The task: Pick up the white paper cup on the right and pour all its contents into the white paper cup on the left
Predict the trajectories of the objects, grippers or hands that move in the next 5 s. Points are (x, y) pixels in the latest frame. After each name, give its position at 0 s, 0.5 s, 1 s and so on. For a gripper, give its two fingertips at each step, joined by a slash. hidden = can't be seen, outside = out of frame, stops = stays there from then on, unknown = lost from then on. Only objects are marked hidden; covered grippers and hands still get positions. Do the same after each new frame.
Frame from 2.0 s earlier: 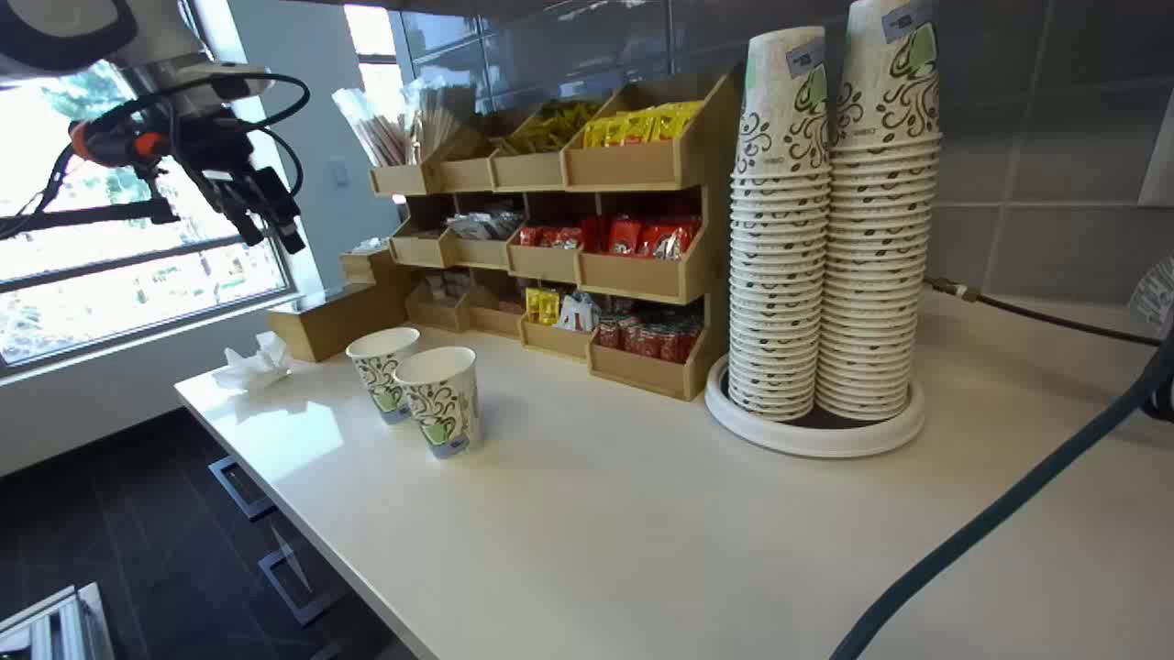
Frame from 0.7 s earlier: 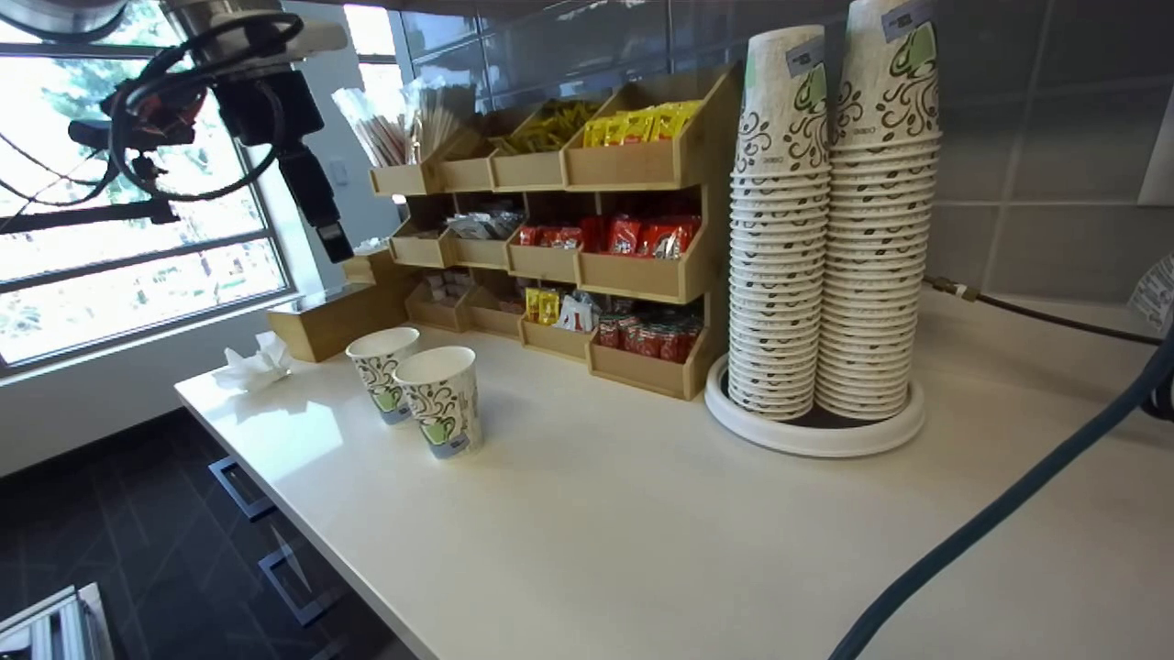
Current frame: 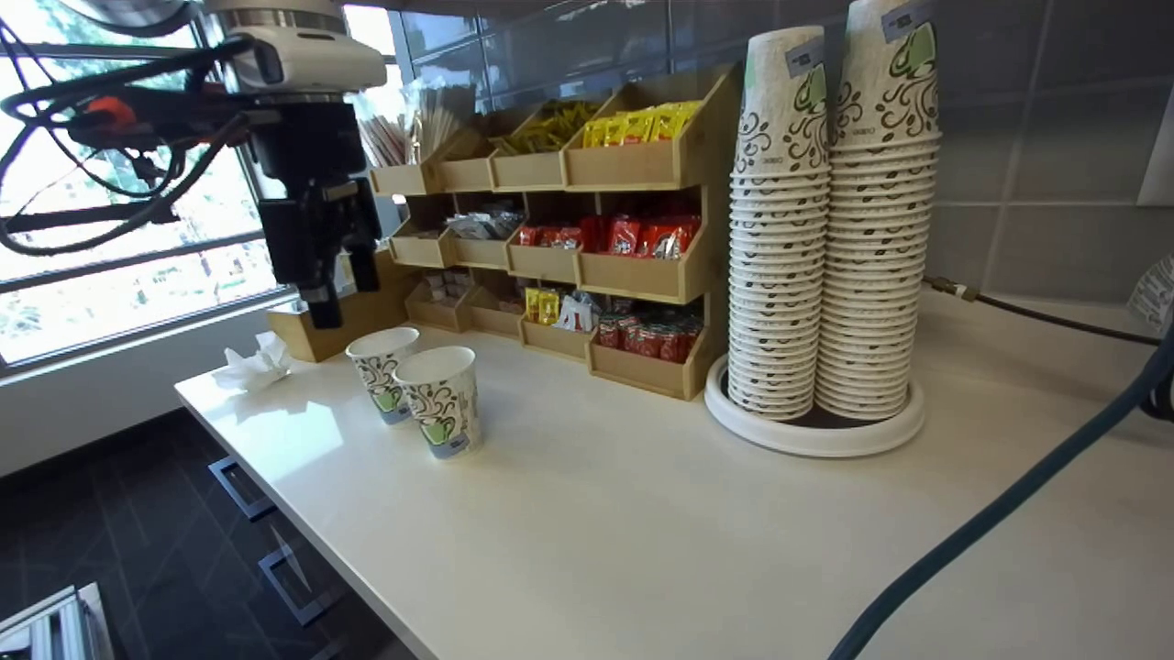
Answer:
gripper: (332, 326)/(370, 294) (332, 333)/(373, 299) (353, 375)/(403, 323) (391, 414)/(448, 355) (406, 442)/(465, 385) (406, 439)/(465, 383) (404, 446)/(464, 390) (411, 456)/(476, 406) (424, 455)/(493, 415) (430, 445)/(498, 412) (422, 452)/(491, 421)

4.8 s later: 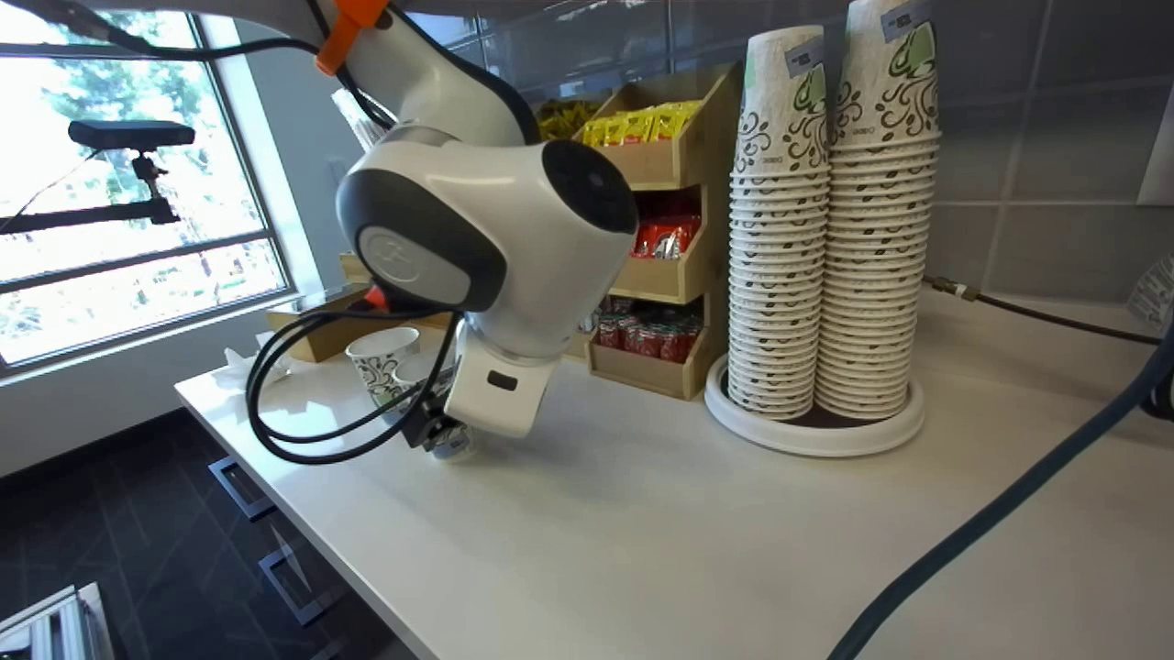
white patterned paper cup: (440, 400) (440, 400) (440, 400) (440, 400) (440, 400) (440, 400) (434, 403) (434, 399) (444, 382) (447, 342) (441, 321)
gripper: (426, 448)/(494, 417) (423, 448)/(491, 418) (426, 449)/(494, 419) (418, 458)/(486, 428) (412, 460)/(480, 431) (410, 463)/(477, 434) (419, 458)/(467, 436) (422, 456)/(468, 435) (442, 438)/(486, 412) (451, 394)/(488, 366) (459, 369)/(491, 342)

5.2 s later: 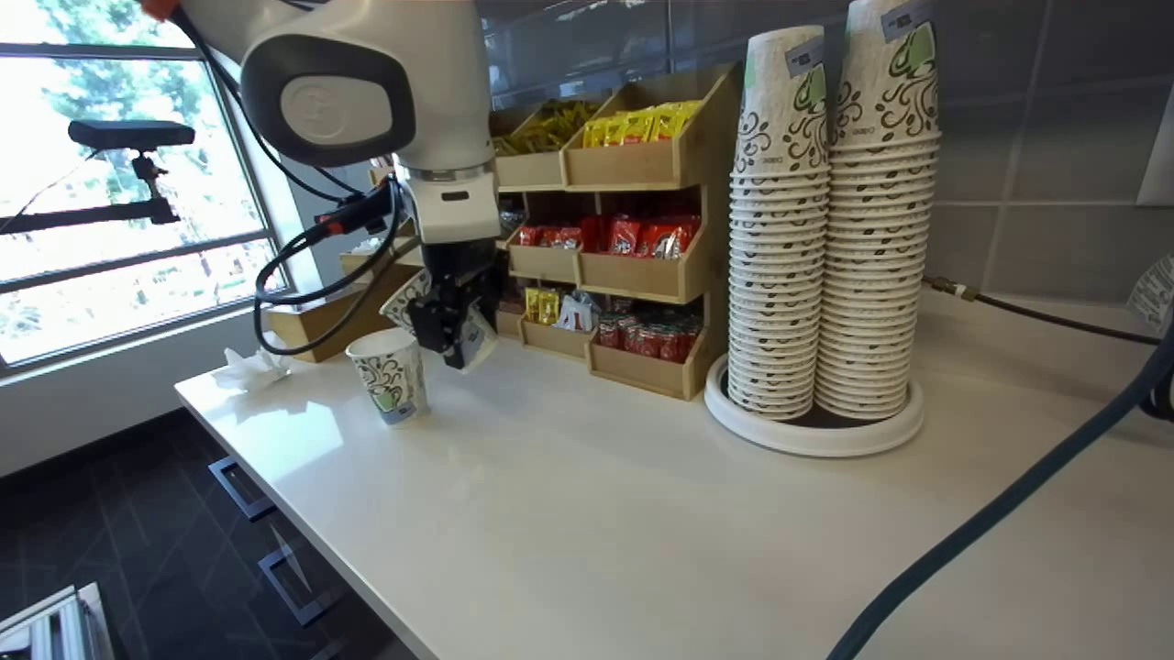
white patterned paper cup: (438, 319) (418, 302) (425, 294) (427, 280) (417, 277) (406, 284) (402, 289) stops
gripper: (457, 369)/(489, 341) (441, 345)/(461, 322) (464, 325)/(476, 307) (466, 298)/(478, 284) (456, 289)/(470, 275) (446, 295)/(461, 283) (442, 298)/(458, 285) (442, 293)/(458, 280) (440, 287)/(453, 276) (437, 293)/(450, 280) (437, 297)/(450, 284)

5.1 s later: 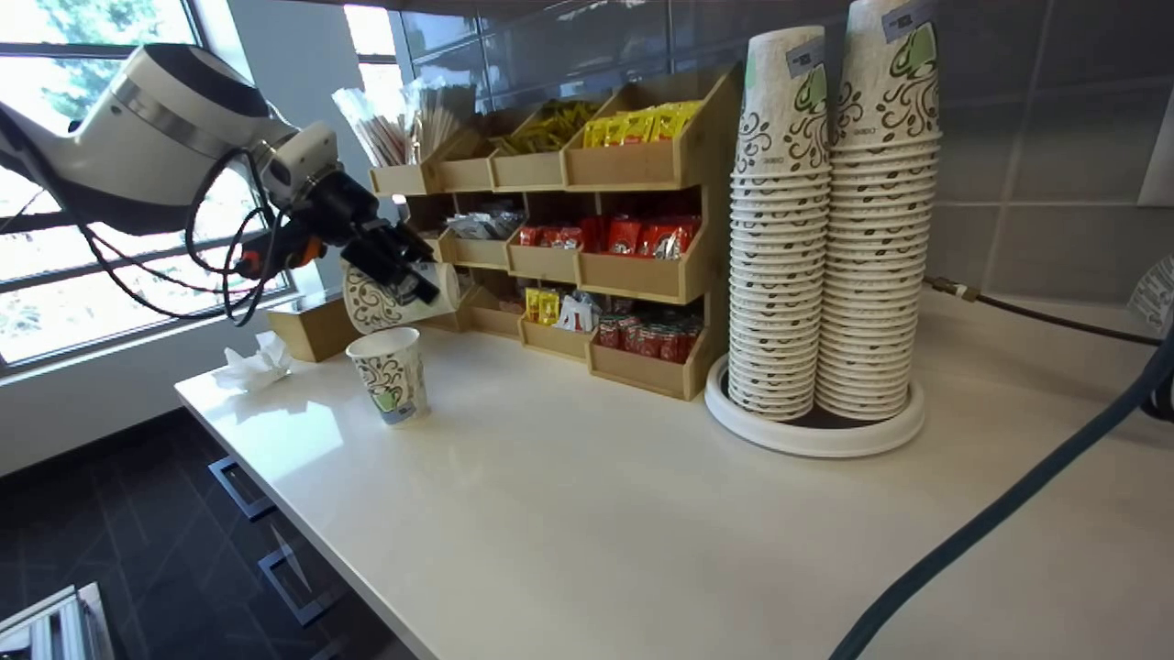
white patterned paper cup: (396, 293) (391, 291) (389, 286) (388, 285) (386, 284) (385, 282) (384, 279) (383, 272) (383, 267) (386, 264) (391, 260)
gripper: (436, 297)/(450, 284) (427, 289)/(442, 280) (426, 277)/(441, 271) (418, 272)/(434, 268) (414, 269)/(432, 266) (416, 266)/(433, 265) (415, 258)/(432, 258) (413, 249)/(430, 251) (410, 241)/(429, 244) stops

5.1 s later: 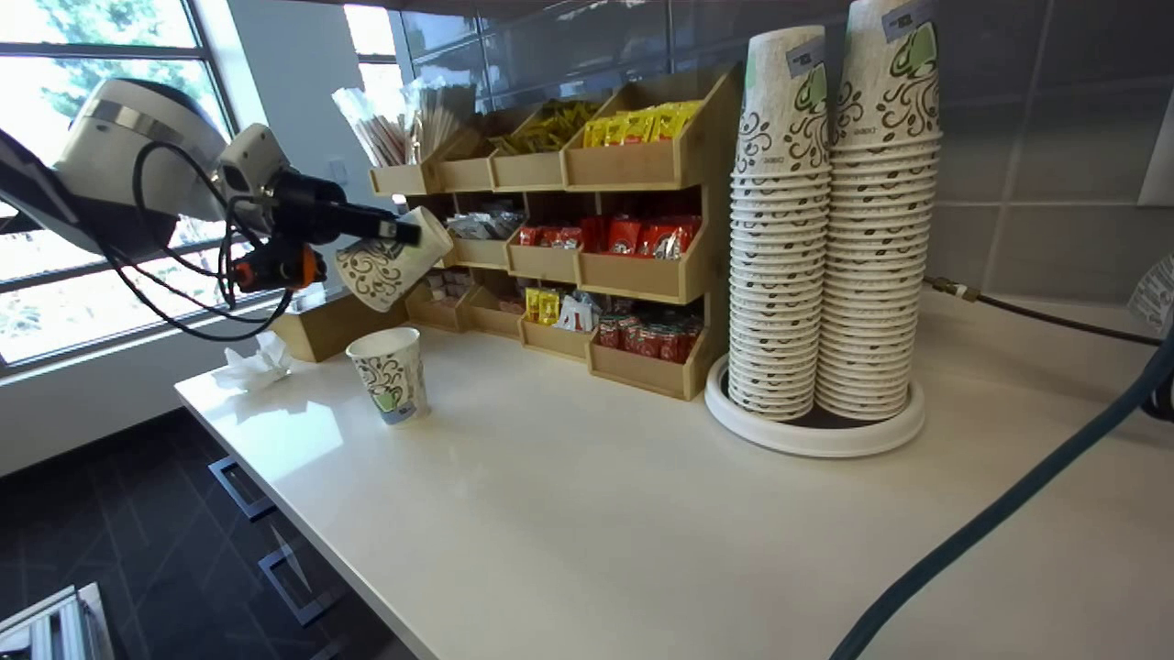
white patterned paper cup: (393, 259) (401, 249) (406, 250) (415, 264) (423, 283) (420, 311) (409, 325) (407, 331) (402, 347) (399, 366) (403, 386)
gripper: (421, 235)/(439, 235) (432, 232)/(448, 223) (440, 251)/(459, 230) (441, 256)/(462, 234) (449, 311)/(482, 281) (422, 354)/(467, 324) (403, 370)/(454, 344) (401, 373)/(453, 347) (394, 390)/(449, 368) (383, 411)/(439, 391) (383, 437)/(437, 420)

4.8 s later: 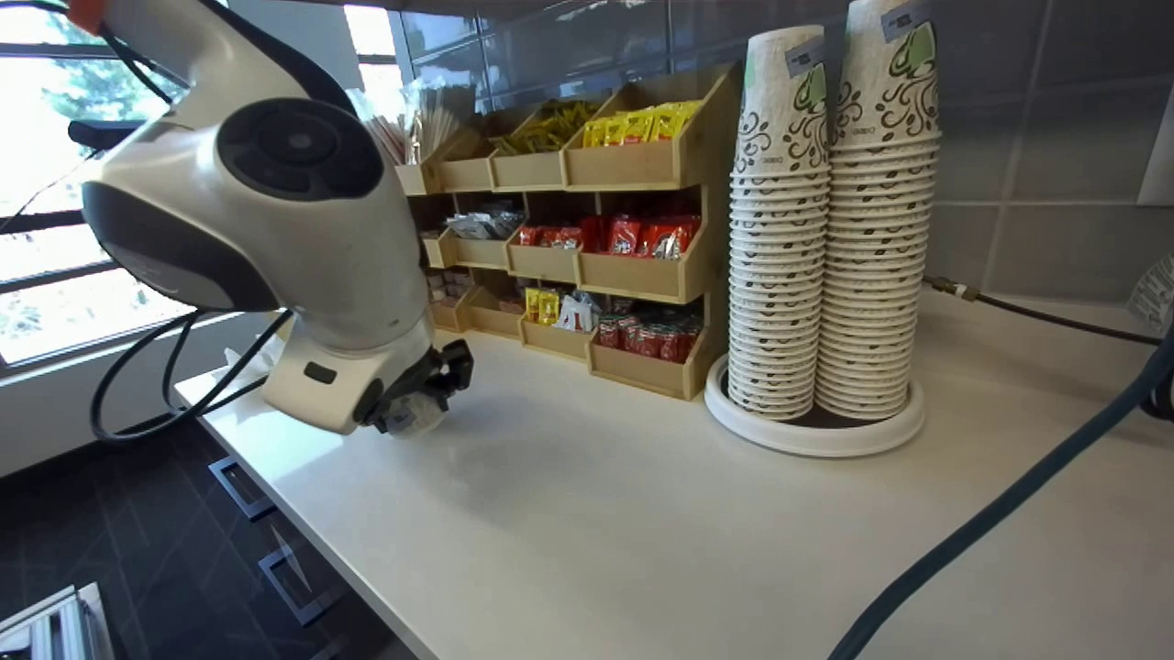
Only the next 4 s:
white patterned paper cup: (400, 379) (408, 395) (419, 408) (428, 412) stops
gripper: (383, 429)/(438, 410) (390, 445)/(444, 429) (400, 456)/(454, 445) (404, 458)/(464, 448) (412, 455)/(490, 441) (426, 464)/(506, 447) (423, 478)/(504, 457) (431, 492)/(517, 464) (431, 430)/(520, 388)

